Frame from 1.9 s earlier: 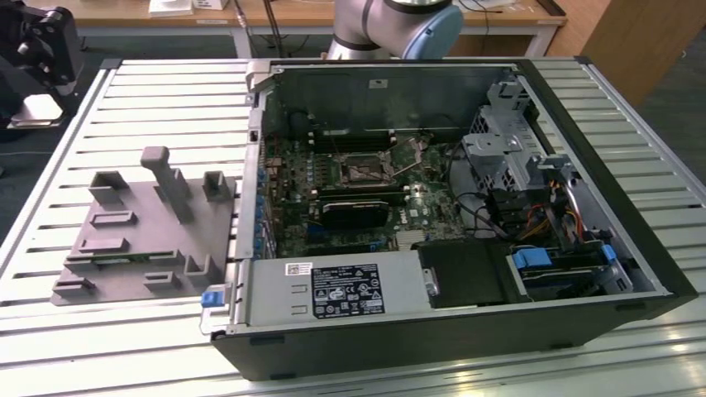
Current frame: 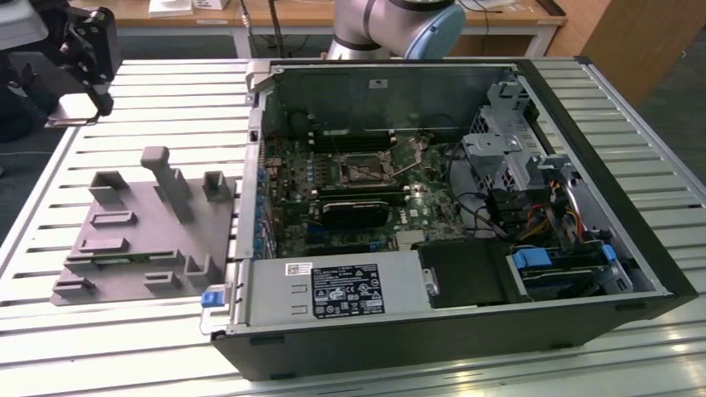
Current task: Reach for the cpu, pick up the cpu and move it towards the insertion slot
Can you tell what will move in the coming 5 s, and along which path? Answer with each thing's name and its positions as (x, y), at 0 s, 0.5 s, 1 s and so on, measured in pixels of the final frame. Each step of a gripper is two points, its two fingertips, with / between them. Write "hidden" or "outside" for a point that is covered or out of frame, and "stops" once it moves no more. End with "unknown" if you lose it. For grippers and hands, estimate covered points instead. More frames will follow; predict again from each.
silver square CPU: (74, 109) (86, 108) (100, 108) (115, 108) (128, 107) (141, 107) (155, 106) (168, 106) (181, 105) (195, 105) (210, 104)
gripper: (117, 116)/(67, 117) (128, 116)/(79, 117) (140, 116)/(92, 116) (154, 116)/(106, 116) (168, 116)/(120, 116) (182, 116)/(134, 116) (196, 116)/(149, 116) (208, 115)/(162, 116) (221, 115)/(175, 116) (234, 115)/(189, 115) (249, 115)/(205, 115)

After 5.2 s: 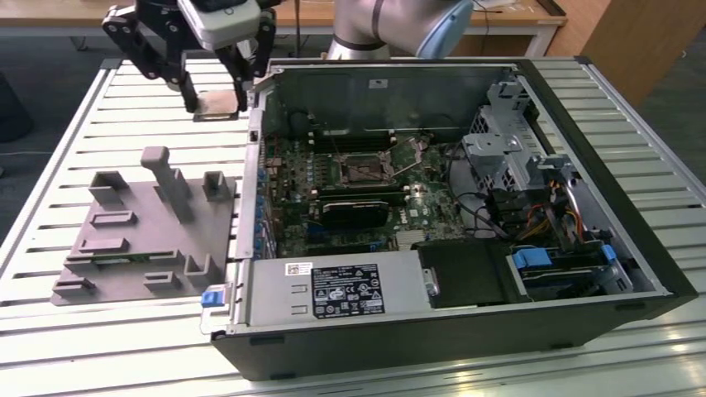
silver square CPU: (216, 104) (230, 102) (244, 101) (258, 99) (271, 97) (282, 95) (295, 93) (307, 91) (319, 89) (332, 88) (347, 86)
gripper: (255, 115)/(211, 115) (268, 114)/(224, 114) (282, 112)/(239, 113) (296, 111)/(253, 111) (308, 108)/(266, 108) (319, 106)/(278, 106) (331, 104)/(290, 104) (342, 102)/(302, 102) (354, 100)/(314, 100) (366, 98)/(326, 98) (380, 97)/(341, 97)

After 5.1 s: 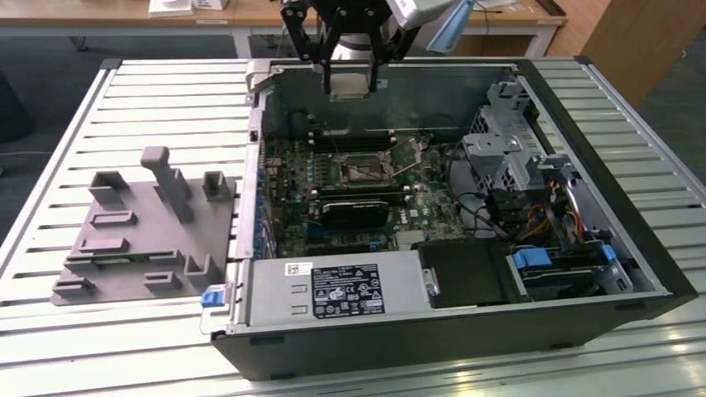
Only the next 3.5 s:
silver square CPU: (350, 86) (355, 83) (360, 79) (365, 76) (369, 73) (374, 73) (379, 73) (383, 73)
gripper: (383, 97)/(344, 97) (391, 94)/(353, 94) (393, 89)/(355, 89) (395, 84)/(358, 83) (402, 82)/(365, 82) (407, 82)/(371, 82) (412, 82)/(376, 82) (416, 82)/(380, 81)

